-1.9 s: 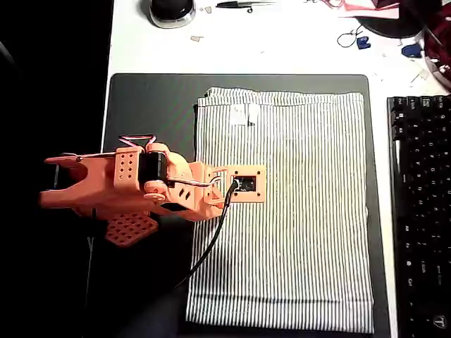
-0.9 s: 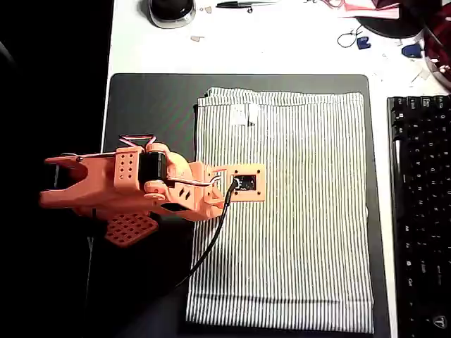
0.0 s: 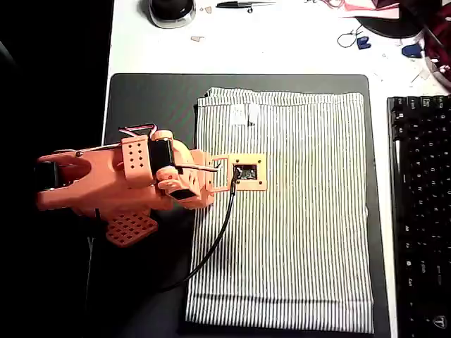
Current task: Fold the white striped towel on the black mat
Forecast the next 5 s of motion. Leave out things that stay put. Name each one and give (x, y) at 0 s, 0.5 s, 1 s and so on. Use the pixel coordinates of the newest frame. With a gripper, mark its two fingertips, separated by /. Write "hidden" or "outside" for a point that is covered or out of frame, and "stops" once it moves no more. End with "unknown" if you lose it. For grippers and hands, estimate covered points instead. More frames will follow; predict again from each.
orange robot gripper: (189, 201)/(189, 195) (197, 175)/(197, 169) (210, 145)/(209, 138) (230, 115)/(229, 105) (247, 101)/(245, 84) (263, 103)/(260, 79) (270, 107)/(269, 83) (272, 114)/(271, 89) (271, 115)/(270, 90) (272, 116)/(271, 93) (273, 115)/(272, 97)

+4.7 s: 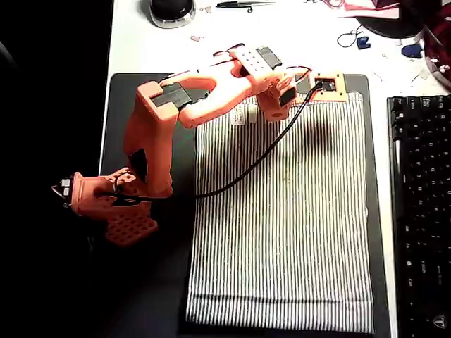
white striped towel: (280, 213) (280, 213) (280, 213) (281, 214) (282, 217) (285, 236) (285, 258) (282, 264) stops
orange robot gripper: (273, 116)/(272, 94) (273, 114)/(273, 100) (274, 113)/(274, 106) (278, 121)/(278, 115) (282, 146)/(283, 140) (277, 237)/(279, 232) (256, 305)/(259, 299) (246, 298)/(252, 288) (242, 253)/(256, 237) (246, 208)/(271, 187) (250, 217)/(272, 199)

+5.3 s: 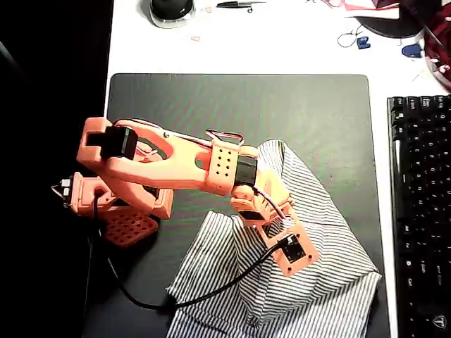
orange robot gripper: (252, 223)/(271, 207) (276, 227)/(286, 218) (294, 287)/(314, 279) (264, 242)/(290, 227) (256, 226)/(277, 213) (264, 221)/(278, 212) (299, 243)/(309, 240) (329, 290)/(347, 288) (330, 307)/(358, 300) (295, 259)/(314, 243) (263, 244)/(273, 229)

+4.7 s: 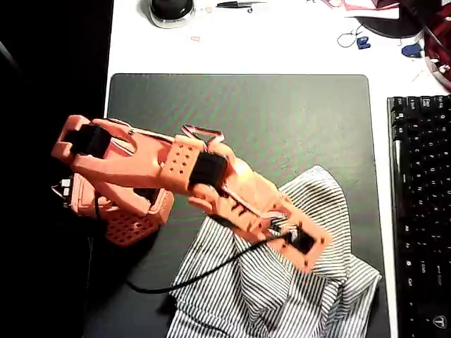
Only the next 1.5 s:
orange robot gripper: (273, 238)/(283, 224) (256, 249)/(266, 232) (252, 254)/(256, 246) (225, 275)/(229, 269)

